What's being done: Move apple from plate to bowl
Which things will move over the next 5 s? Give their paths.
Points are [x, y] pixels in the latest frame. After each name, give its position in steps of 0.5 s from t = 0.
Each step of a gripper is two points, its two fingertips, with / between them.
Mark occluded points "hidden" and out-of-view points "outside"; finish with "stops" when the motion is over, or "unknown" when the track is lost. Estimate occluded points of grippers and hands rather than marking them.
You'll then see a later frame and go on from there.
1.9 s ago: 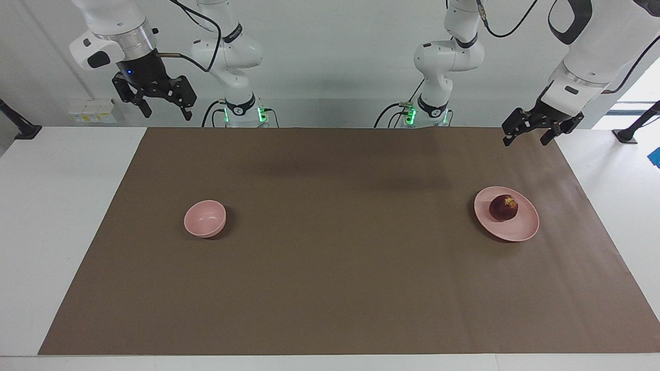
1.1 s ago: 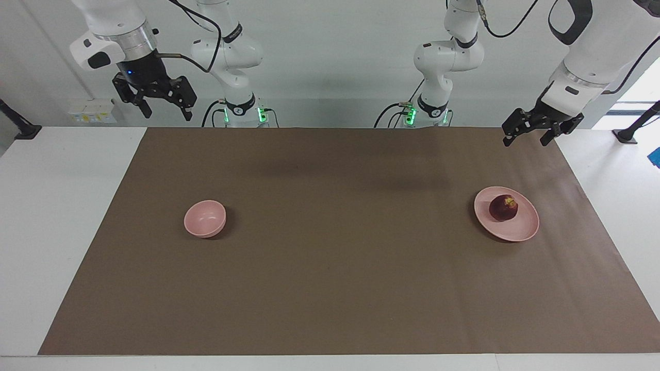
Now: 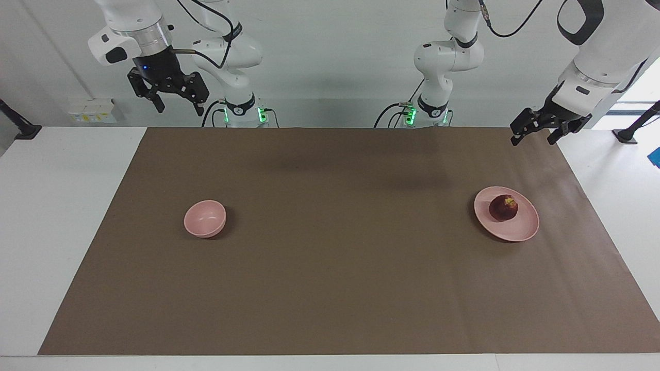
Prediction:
red apple: [503, 207] [503, 207] [503, 207] [503, 207] [503, 207] [503, 207] [503, 207] [503, 207] [503, 207] [507, 206] [517, 196]
robot's left gripper: [516, 143]/[550, 142] [517, 161]/[550, 161] [507, 180]/[537, 181] [501, 200]/[530, 201] [494, 206]/[522, 207] [491, 209]/[518, 209] [492, 211]/[519, 211] [492, 211]/[519, 211] [490, 210]/[515, 211] [493, 209]/[514, 210] [504, 198]/[527, 199]

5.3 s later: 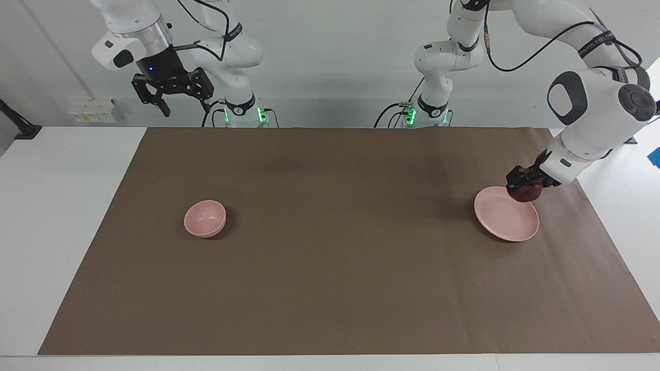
red apple: [524, 189] [503, 190] [454, 185] [401, 164] [358, 154] [325, 150] [308, 146] [297, 141] [292, 138] stops
robot's left gripper: [510, 190]/[533, 190] [489, 194]/[511, 189] [438, 190]/[456, 182] [391, 170]/[404, 162] [348, 157]/[358, 147] [315, 159]/[320, 144] [301, 155]/[305, 138] [291, 149]/[295, 132] [285, 144]/[290, 128] stops
robot's right gripper: [169, 114]/[207, 110] [207, 151]/[238, 140] [246, 174]/[268, 158] [262, 174]/[278, 157] [278, 168]/[292, 151] [293, 157]/[307, 138] [293, 152]/[306, 133] [295, 151]/[306, 133] stops

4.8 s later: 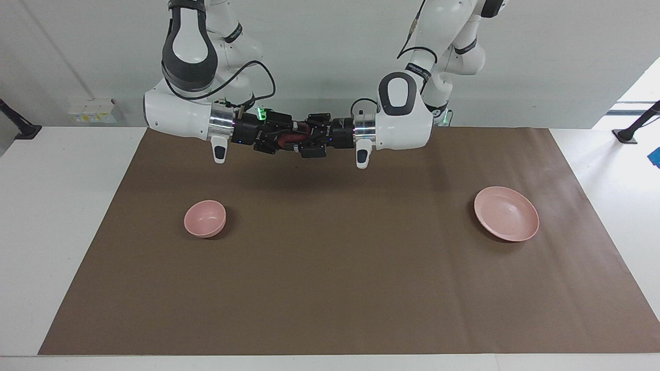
red apple: [292, 137] [280, 142] [253, 156] [220, 179] [207, 205] [205, 216] [204, 218] stops
robot's left gripper: [285, 145]/[290, 127] [289, 149]/[295, 129] [314, 162]/[322, 143] [341, 178]/[351, 160] [354, 184]/[366, 167] [376, 186]/[390, 171] [405, 186]/[421, 175] [433, 187]/[455, 181] [459, 185]/[486, 185] [489, 182]/[523, 186] [515, 168]/[550, 172]
robot's right gripper: [296, 147]/[306, 132] [286, 149]/[297, 134] [250, 163]/[266, 151] [210, 184]/[234, 175] [193, 217]/[222, 208] [190, 224]/[218, 215] stops

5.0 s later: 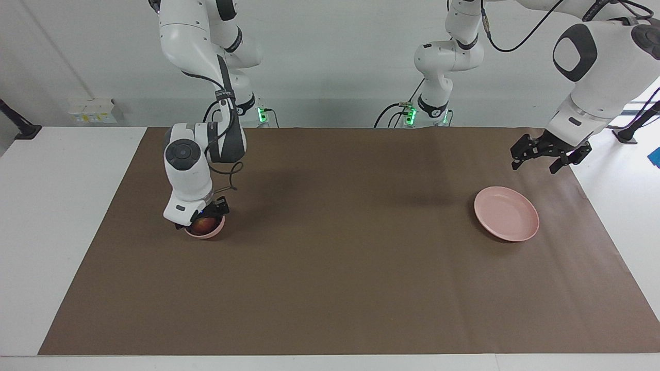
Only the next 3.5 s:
robot's left gripper: [516, 167]/[551, 170] [520, 151]/[557, 154] [516, 137]/[550, 135] [515, 131]/[548, 128] [516, 134]/[550, 133] stops
robot's right gripper: [190, 229]/[217, 220] [189, 229]/[218, 219] [183, 221]/[216, 215] [176, 182]/[211, 183] [149, 126]/[186, 129] [134, 102]/[172, 106] stops

